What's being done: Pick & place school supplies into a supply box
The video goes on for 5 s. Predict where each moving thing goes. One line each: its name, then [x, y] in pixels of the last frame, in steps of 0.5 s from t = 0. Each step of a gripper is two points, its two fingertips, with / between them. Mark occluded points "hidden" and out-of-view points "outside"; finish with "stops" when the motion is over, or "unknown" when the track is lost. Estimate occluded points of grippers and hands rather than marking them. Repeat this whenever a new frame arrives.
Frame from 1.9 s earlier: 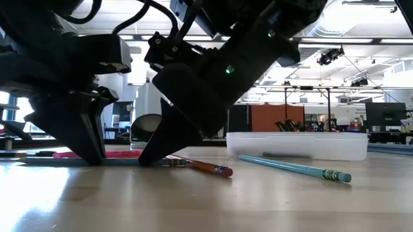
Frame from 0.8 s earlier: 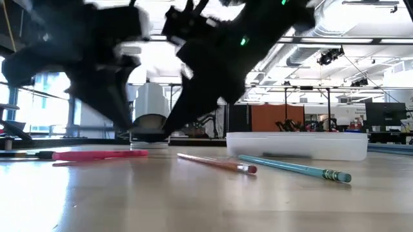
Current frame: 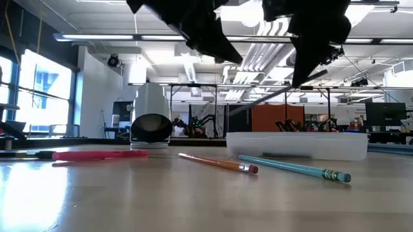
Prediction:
grey-blue pencil: [278, 93] [318, 139] stops
robot's left gripper: [241, 60]/[242, 59] [181, 47]/[181, 45] [124, 13]/[123, 10] [85, 43]/[84, 40] [43, 109]/[41, 107] [1, 128]/outside outside outside outside outside outside
robot's right gripper: [293, 85]/[293, 85] [335, 131]/[335, 131] [295, 123]/[297, 120] [188, 73]/[190, 76] [208, 109]/[213, 109] [208, 108]/[212, 107] [208, 108]/[212, 107] [208, 108]/[212, 107] [208, 108]/[212, 107] [208, 108]/[212, 107] [201, 100]/[205, 101]

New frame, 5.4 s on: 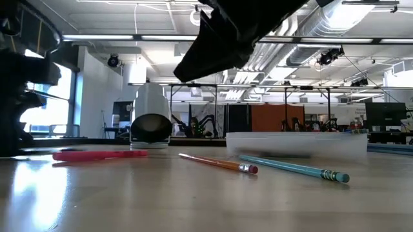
grey-blue pencil: [318, 141] [318, 141] [318, 141] [317, 146] [316, 151] [316, 153] [295, 153] [268, 154] stops
black pen: [29, 152] [96, 102] [218, 99] [247, 112] [277, 125] [294, 151] [278, 152] [248, 152] stops
translucent plastic supply box: [297, 146] [297, 146] [297, 146] [303, 146] [310, 146] [312, 146] [300, 141] [272, 146] stops
robot's left gripper: [11, 153]/[8, 154] [85, 107]/[82, 106] [207, 104]/[207, 104] [263, 130]/[264, 132] [271, 125]/[271, 127] [281, 126]/[281, 134] [254, 141]/[251, 147] [210, 128]/[207, 131] [155, 81]/[153, 80] [67, 72]/[64, 73] [57, 141]/[50, 142]
robot's right gripper: [176, 74]/[181, 77] [178, 26]/[183, 33] [247, 16]/[250, 19] [270, 37]/[273, 36] [272, 37]/[276, 36] [274, 39]/[277, 39] [276, 43]/[279, 43] [275, 41]/[278, 41] [274, 41]/[278, 42] [278, 35]/[281, 37] [269, 41]/[273, 42]

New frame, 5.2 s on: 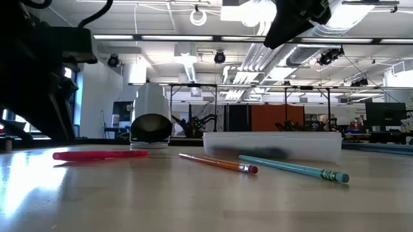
pink pen: [100, 155] [100, 155] [106, 154] [151, 133] [196, 112] [246, 116] [253, 131] [245, 151] stops
robot's left gripper: [70, 140]/[60, 141] [80, 156]/[75, 161] [85, 172]/[85, 175] [101, 152]/[101, 153] [171, 115]/[171, 115] [235, 118]/[233, 119] [250, 133]/[250, 135] [244, 133]/[243, 139] [190, 96]/[184, 97] [128, 45]/[124, 45] [79, 80]/[76, 79]
robot's right gripper: [265, 45]/[270, 46] [262, 49]/[267, 50] [262, 48]/[267, 49] [262, 48]/[267, 49] [264, 49]/[268, 50] [272, 55]/[276, 55] [273, 57]/[277, 57] [272, 56]/[276, 57] [272, 56]/[276, 57] [275, 50]/[279, 52] [244, 40]/[250, 49]

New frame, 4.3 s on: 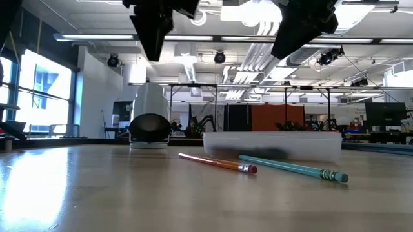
teal pencil: [295, 168] [295, 168] [295, 168] [295, 168] [295, 168] [295, 168] [290, 165] [268, 115] [273, 140] [266, 153] [266, 153]
robot's left gripper: [155, 61]/[150, 60] [92, 61]/[91, 62] [80, 86]/[77, 87] [85, 85]/[83, 84] [86, 84]/[85, 84] stops
robot's right gripper: [273, 55]/[278, 56] [264, 37]/[269, 43] [239, 48]/[245, 64] [278, 105]/[283, 113] [268, 157]/[276, 159] [262, 172]/[268, 171] [269, 175]/[269, 175] [258, 113]/[258, 113] [260, 138]/[260, 138] [250, 131]/[254, 131] [200, 81]/[206, 90]

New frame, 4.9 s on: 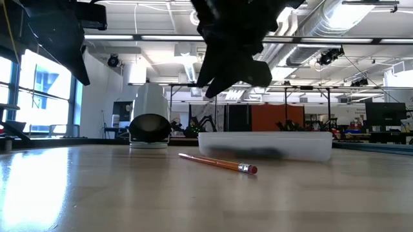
black pen: [245, 152] [245, 152] [245, 152] [245, 152] [245, 152] [245, 152] [245, 152] [245, 152] [248, 152] [250, 151] [255, 151]
pink pen: [242, 152] [242, 152] [242, 152] [242, 152] [242, 152] [242, 152] [242, 152] [242, 152] [244, 152] [247, 152] [251, 152]
orange pencil: [218, 163] [218, 163] [218, 163] [218, 163] [218, 163] [218, 163] [216, 163] [247, 161] [260, 160] [268, 158] [268, 158]
robot's right gripper: [198, 87]/[205, 94] [190, 56]/[194, 68] [220, 101]/[228, 108] [207, 123]/[216, 130] [222, 140]/[231, 144] [221, 151]/[230, 155] [224, 172]/[232, 172] [194, 151]/[203, 155] [202, 155]/[209, 156] [266, 149]/[270, 146] [275, 152]/[279, 149]

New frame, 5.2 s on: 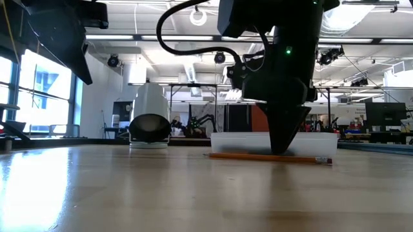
black pen: [257, 151] [257, 151] [257, 151] [257, 151] [256, 151] [253, 152] [266, 155] stops
teal pencil: [274, 152] [274, 152] [274, 152] [274, 152] [272, 152] [269, 152] [283, 155] stops
orange pencil: [268, 158] [268, 158] [266, 148] [264, 114] [285, 141] [271, 150] hidden hidden hidden hidden hidden
translucent plastic supply box: [274, 145] [274, 145] [274, 145] [274, 145] [273, 145] [270, 145] [285, 146] stops
robot's right gripper: [274, 153]/[277, 150] [275, 164]/[278, 161] [274, 167]/[274, 166] [275, 109]/[275, 109] [287, 139]/[287, 139] [272, 141]/[274, 138] [297, 114]/[298, 112] outside outside outside outside

